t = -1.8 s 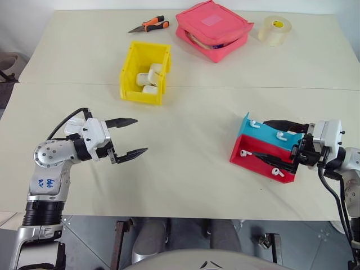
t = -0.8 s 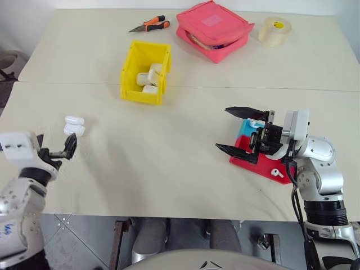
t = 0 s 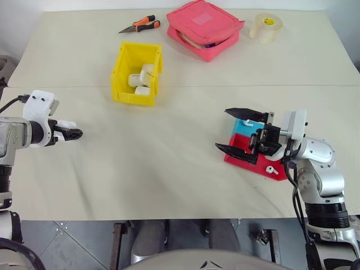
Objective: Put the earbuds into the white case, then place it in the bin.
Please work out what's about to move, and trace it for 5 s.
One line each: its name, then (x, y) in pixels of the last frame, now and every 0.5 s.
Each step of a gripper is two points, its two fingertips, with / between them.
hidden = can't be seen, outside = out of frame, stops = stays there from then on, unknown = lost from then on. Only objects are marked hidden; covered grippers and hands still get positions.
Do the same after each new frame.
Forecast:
white earbud case: (66, 130) (65, 132) (66, 133) (133, 113) (194, 134) (218, 148) (215, 151) (218, 153) (223, 156) stops
white earbud: (272, 170) (271, 169) (269, 168) (276, 172) (274, 171) (276, 171) (278, 172) (279, 173) stops
left gripper: (75, 130)/(83, 133) (74, 134)/(81, 137) (73, 134)/(78, 139) (129, 107)/(145, 125) (193, 123)/(202, 149) (218, 134)/(223, 164) (215, 137)/(221, 166) (218, 138)/(224, 168) (224, 141)/(229, 173) stops
right gripper: (224, 111)/(215, 143) (226, 112)/(214, 145) (226, 114)/(214, 146) (253, 111)/(237, 143) (304, 137)/(280, 162) (285, 143)/(268, 169) (256, 145)/(250, 174) (272, 156)/(267, 184) (288, 161)/(281, 187) (283, 166)/(277, 184) (278, 170)/(274, 181)

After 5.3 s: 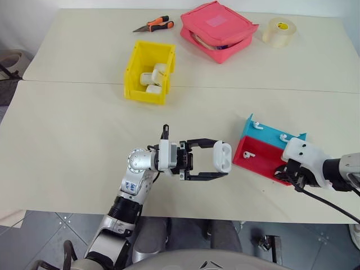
white earbud case: (222, 157) (223, 156) (223, 149) (218, 142) (215, 136) (215, 135) (213, 136) (205, 133) (202, 132) (203, 134) (205, 135)
white earbud: hidden hidden (273, 146) (250, 133) (231, 127) (222, 126) (219, 130) (208, 127) (204, 125) (206, 128) (208, 129)
left gripper: (223, 142)/(228, 173) (224, 141)/(229, 172) (223, 134)/(229, 167) (218, 129)/(225, 160) (215, 124)/(222, 155) (215, 123)/(221, 154) (214, 124)/(219, 155) (204, 121)/(210, 149) (200, 120)/(208, 147) (202, 123)/(209, 150) (204, 124)/(211, 151)
right gripper: (276, 170)/(274, 176) (276, 171)/(274, 176) (271, 141)/(268, 148) (249, 128)/(245, 136) (231, 120)/(225, 129) (225, 115)/(216, 129) (242, 115)/(227, 138) (295, 126)/(273, 149) (296, 125)/(276, 148) (286, 119)/(271, 138) (283, 124)/(274, 142)

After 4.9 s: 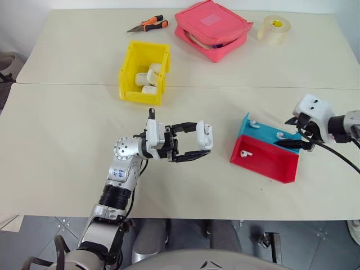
white earbud case: (205, 136) (206, 134) (206, 133) (206, 132) (207, 132) (210, 131) (214, 131) (213, 130) (205, 126) (206, 138) (207, 137)
white earbud: (208, 129) (209, 128) (209, 126) (209, 126) (211, 125) (215, 124) (219, 123) (217, 123) (209, 118) hidden hidden
white earbud: (281, 136) (281, 136) (281, 135) (279, 132) (270, 131) (247, 131) (225, 131) (218, 132) (210, 128) hidden hidden
left gripper: (204, 124)/(211, 151) (205, 123)/(212, 150) (205, 122)/(212, 149) (204, 121)/(212, 148) (206, 121)/(214, 148) (210, 120)/(217, 148) (214, 119)/(220, 147) (212, 120)/(219, 146) (205, 117)/(210, 141) (206, 127)/(208, 151) (208, 125)/(209, 149)
right gripper: (285, 123)/(273, 143) (279, 126)/(274, 137) (280, 128)/(277, 137) (278, 128)/(276, 135) (269, 127)/(266, 134) (247, 127)/(243, 134) (225, 126)/(221, 134) (223, 127)/(218, 137) (230, 123)/(224, 138) (205, 133)/(205, 136) (231, 141)/(229, 145)

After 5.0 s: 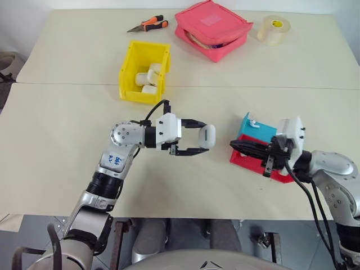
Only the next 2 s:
white earbud case: (207, 137) (153, 94) (137, 81) (134, 84) (132, 87)
left gripper: (208, 125)/(209, 149) (148, 89)/(163, 103) (133, 84)/(148, 100) (131, 96)/(144, 118) (129, 104)/(142, 128)
right gripper: (231, 141)/(229, 145) (269, 114)/(249, 135) (272, 113)/(250, 136) (271, 114)/(249, 137) (270, 115)/(249, 138)

